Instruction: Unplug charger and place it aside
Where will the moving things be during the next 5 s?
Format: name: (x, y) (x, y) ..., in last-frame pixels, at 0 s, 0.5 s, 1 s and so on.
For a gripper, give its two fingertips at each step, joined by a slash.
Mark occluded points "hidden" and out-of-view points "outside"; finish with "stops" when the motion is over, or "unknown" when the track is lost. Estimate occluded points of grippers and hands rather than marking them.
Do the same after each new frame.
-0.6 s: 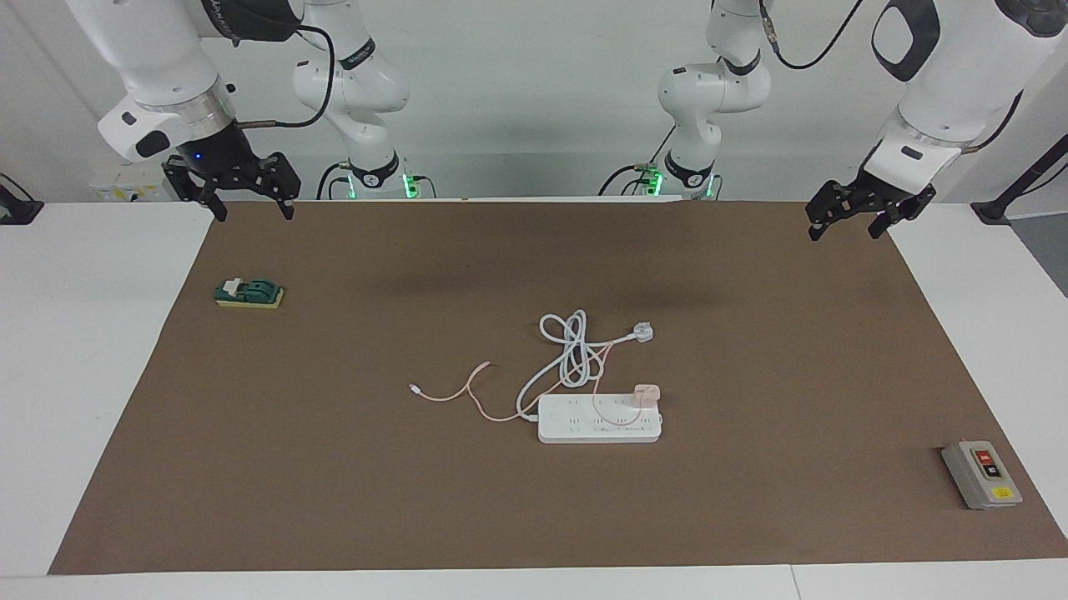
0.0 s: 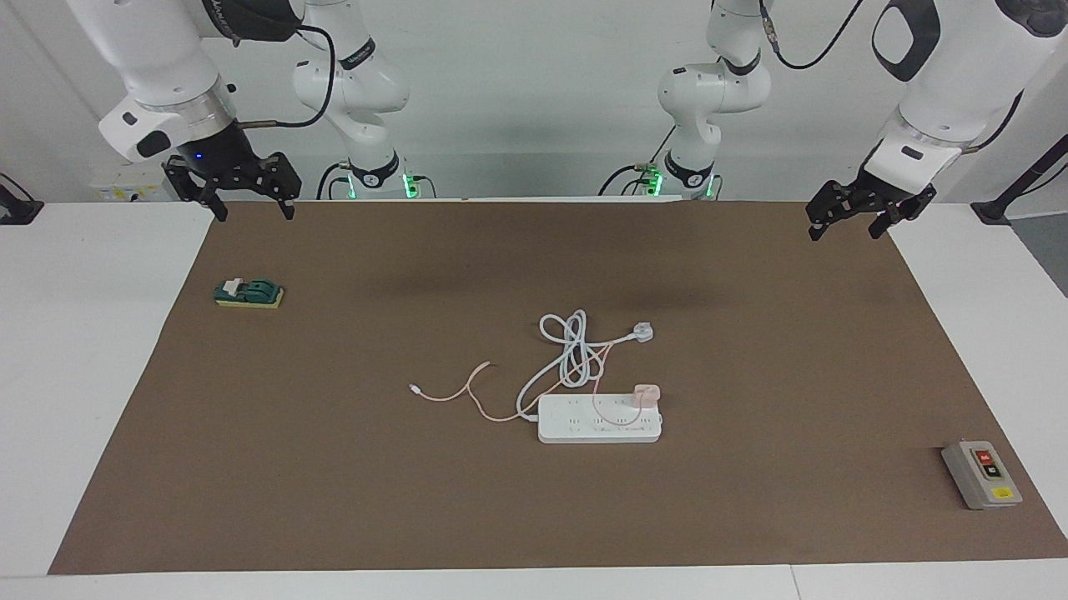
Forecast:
robot's left gripper: (817, 236)/(872, 233) (824, 239)/(873, 229) (799, 289)/(822, 257) (757, 371)/(756, 324) (707, 434)/(695, 385) (670, 430)/(661, 385) (656, 420)/(647, 375) (645, 410)/(640, 387) stops
robot's right gripper: (227, 217)/(288, 215) (228, 217)/(289, 215) (331, 239)/(376, 253) (446, 300)/(470, 331) (535, 362)/(546, 405) (561, 393)/(570, 437) (567, 399)/(576, 443) (567, 398)/(577, 443) (559, 395)/(570, 439) stops

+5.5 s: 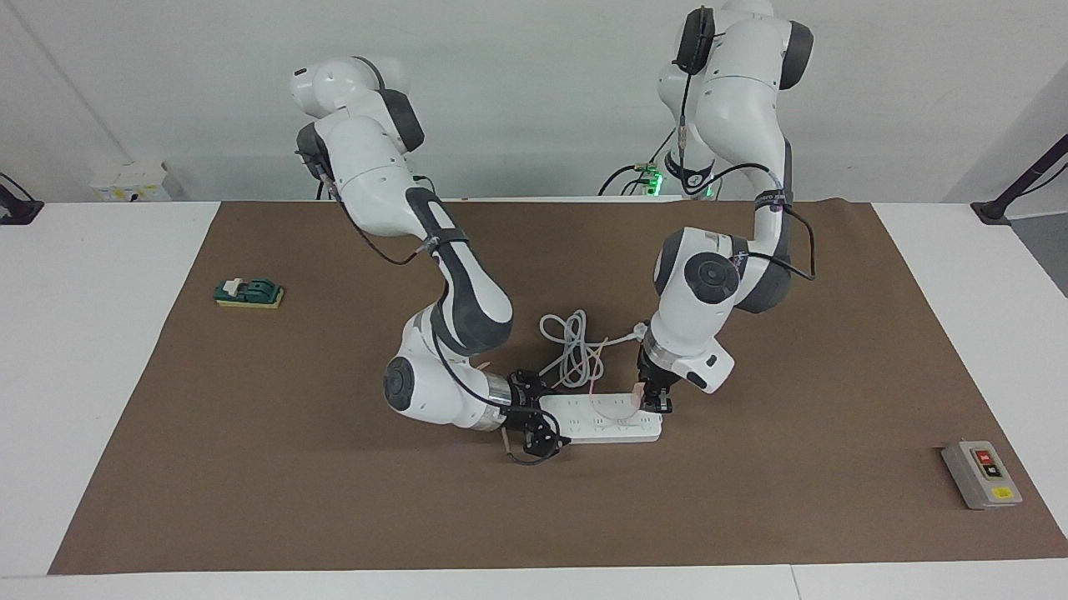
pink charger with cable: (646, 393) (646, 392) (667, 388) (756, 362) (860, 333) (838, 370) (859, 387) stops
robot's left gripper: (645, 407)/(642, 393) (645, 407)/(642, 393) (671, 402)/(667, 388) (791, 351)/(788, 337) (873, 334)/(875, 321) (865, 337)/(872, 311) (858, 319)/(888, 295) (817, 256)/(860, 242) (816, 242)/(867, 237) (823, 230)/(876, 228) (821, 229)/(875, 229)
robot's right gripper: (555, 397)/(567, 440) (555, 397)/(567, 440) (555, 397)/(567, 440) (555, 397)/(567, 440) (560, 395)/(573, 439) (536, 350)/(549, 397) (439, 287)/(461, 327) (343, 256)/(389, 276) (271, 241)/(335, 242) (231, 209)/(296, 204) (234, 205)/(294, 203)

